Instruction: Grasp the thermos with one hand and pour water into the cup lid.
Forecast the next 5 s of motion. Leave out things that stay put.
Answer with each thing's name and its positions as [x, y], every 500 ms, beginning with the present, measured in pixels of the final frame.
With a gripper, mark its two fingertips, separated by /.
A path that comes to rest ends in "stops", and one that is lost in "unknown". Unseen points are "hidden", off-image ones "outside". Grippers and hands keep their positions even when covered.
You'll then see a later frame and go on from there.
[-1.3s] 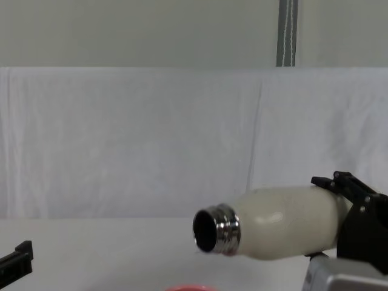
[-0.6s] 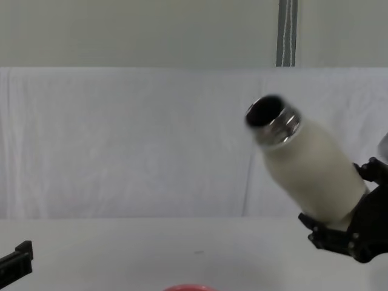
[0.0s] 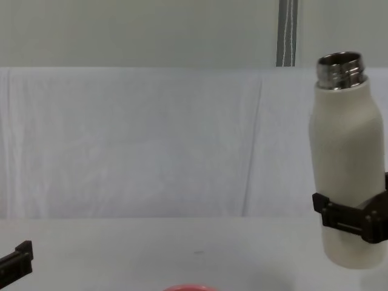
cream thermos bottle: [348, 162] [358, 170] [352, 187] [354, 196] [352, 202] [345, 208] [341, 210] stops
robot's right gripper: [313, 194]/[360, 173] [322, 193]/[368, 186] [316, 207]/[360, 201] [319, 214]/[363, 209] [317, 220]/[361, 216] [310, 227]/[352, 226] [307, 231]/[349, 230] [306, 231]/[351, 229] [307, 232]/[352, 230] [310, 239]/[355, 237] [309, 249]/[354, 246]

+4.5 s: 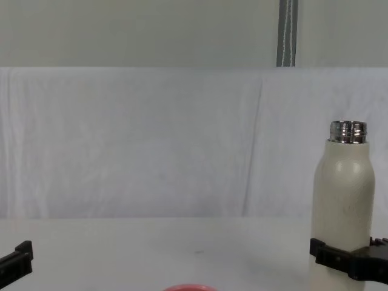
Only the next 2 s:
robot's right gripper: [310, 239]/[355, 237] [309, 249]/[354, 246] [317, 254]/[363, 250] [333, 235]/[384, 230] [336, 232]/outside

